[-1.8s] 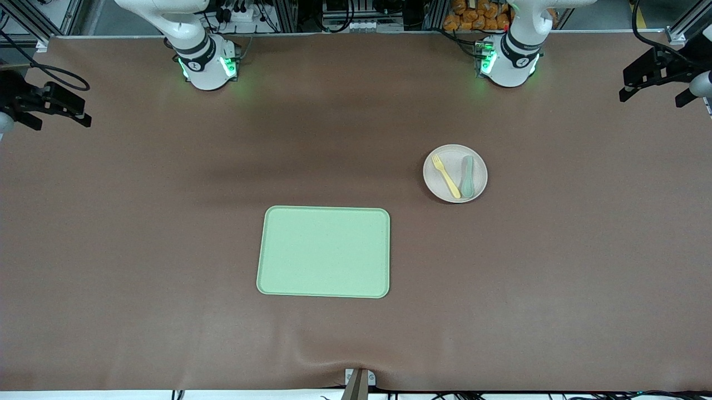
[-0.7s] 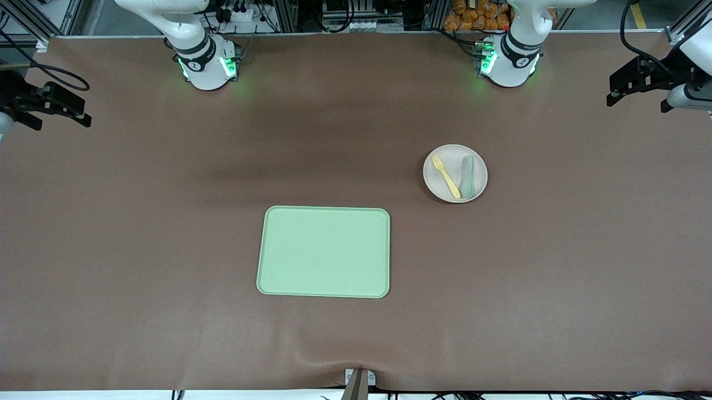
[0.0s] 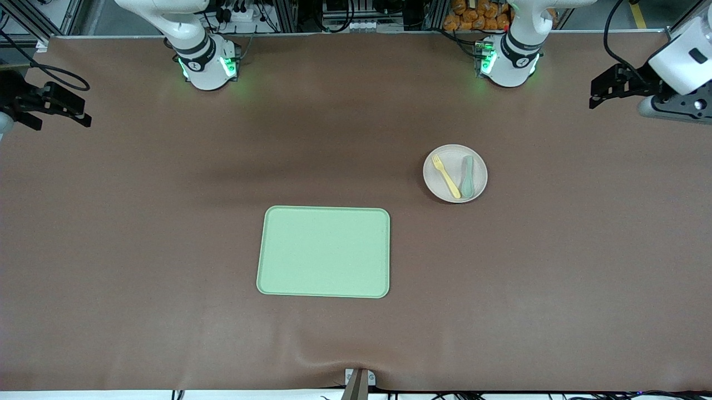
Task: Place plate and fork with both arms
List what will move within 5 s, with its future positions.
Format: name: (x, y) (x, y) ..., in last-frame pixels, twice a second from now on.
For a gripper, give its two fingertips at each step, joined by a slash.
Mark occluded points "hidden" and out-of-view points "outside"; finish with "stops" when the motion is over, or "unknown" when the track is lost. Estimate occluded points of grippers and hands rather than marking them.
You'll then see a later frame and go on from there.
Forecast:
round beige plate: (455, 173) (455, 173) (455, 173) (455, 173) (455, 173) (455, 173) (455, 173) (455, 174) (456, 182) (458, 189) (448, 200)
yellow fork: (446, 177) (446, 177) (446, 177) (446, 177) (446, 177) (446, 177) (446, 177) (446, 177) (447, 185) (449, 192) (439, 202)
pale green spoon: (467, 178) (467, 178) (467, 178) (467, 178) (467, 178) (467, 178) (467, 178) (467, 178) (469, 186) (471, 193) (463, 203)
robot's left gripper: (592, 105)/(640, 110) (572, 108)/(615, 115) (539, 124)/(577, 131) (511, 142)/(544, 148) (496, 160)/(526, 166) (486, 174)/(514, 180) (480, 177)/(508, 182) (473, 175)/(496, 180) (480, 179)/(487, 180) (489, 188)/(490, 188) (486, 201)/(488, 202)

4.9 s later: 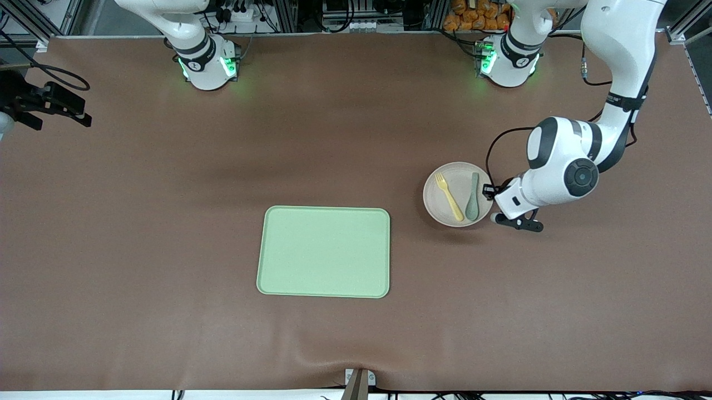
round beige plate: (458, 194) (422, 213) (383, 228) (357, 239) (338, 243) (330, 240) (335, 242) stops
yellow fork: (449, 197) (413, 216) (374, 233) (349, 244) (329, 247) (321, 244) (326, 245) stops
pale green spoon: (473, 198) (437, 216) (399, 231) (373, 241) (353, 244) (346, 242) (350, 244) stops
robot's left gripper: (488, 197)/(490, 197) (464, 215)/(466, 216) (413, 229)/(414, 229) (386, 239)/(387, 239) (368, 244)/(369, 244) (356, 238)/(357, 238) (364, 245)/(366, 245) (361, 249)/(372, 251) (369, 245)/(401, 250) (461, 241)/(497, 240) (531, 195)/(573, 192)
robot's right gripper: (43, 125)/(88, 122) (43, 125)/(88, 122) (43, 125)/(88, 122) (43, 125)/(88, 122) (43, 125)/(88, 122) (41, 125)/(86, 122) (41, 125)/(86, 122) (43, 129)/(87, 127) (72, 137)/(112, 131) (139, 170)/(180, 156) (218, 218)/(255, 200)

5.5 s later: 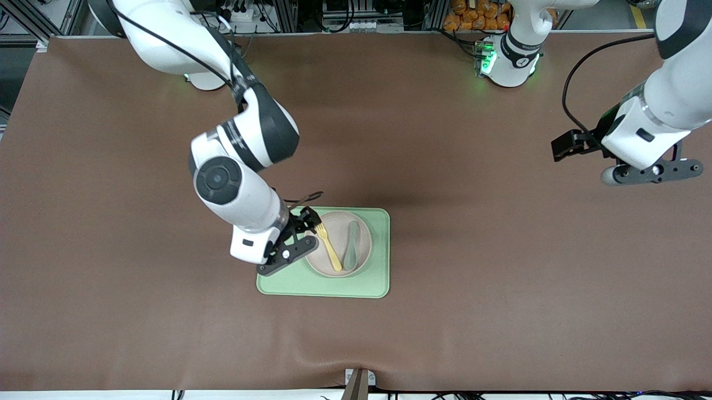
yellow fork: (328, 247) (328, 247) (328, 247) (328, 247) (328, 247) (328, 247) (330, 247) (332, 248) (332, 247) (321, 248) (303, 251)
robot's left gripper: (557, 157)/(602, 152) (575, 133)/(622, 131) (585, 135)/(633, 133) (590, 133)/(637, 131) (582, 132)/(629, 131) stops
robot's right gripper: (280, 250)/(313, 232) (304, 265)/(331, 249) (314, 259)/(337, 244) (315, 257)/(334, 245) (315, 255)/(332, 244) (316, 254)/(333, 243) (320, 253)/(333, 244) (326, 250)/(330, 247) (326, 247)/(330, 245) (317, 248)/(322, 246) (279, 259)/(284, 258)

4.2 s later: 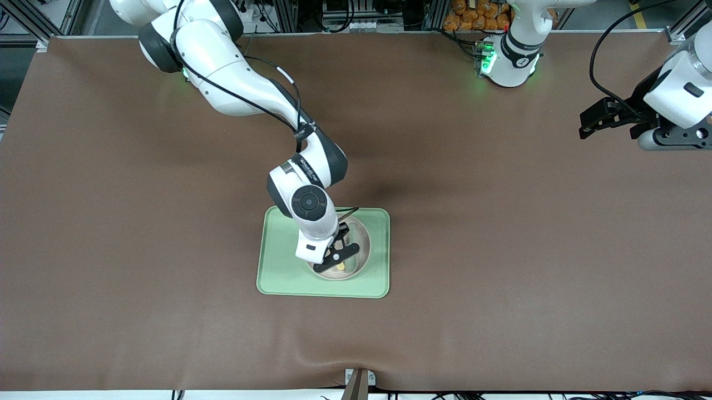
yellow fork: (332, 247) (313, 249) (294, 252) (282, 254) stops
robot's right gripper: (326, 246)/(331, 244) (297, 256)/(302, 255) (273, 258)/(278, 257) (276, 255)/(286, 254) (258, 254)/(288, 250) (205, 252)/(238, 253) (150, 219)/(186, 222) (83, 175)/(122, 180) (63, 126)/(107, 131) (56, 128)/(100, 134) (43, 136)/(88, 142)

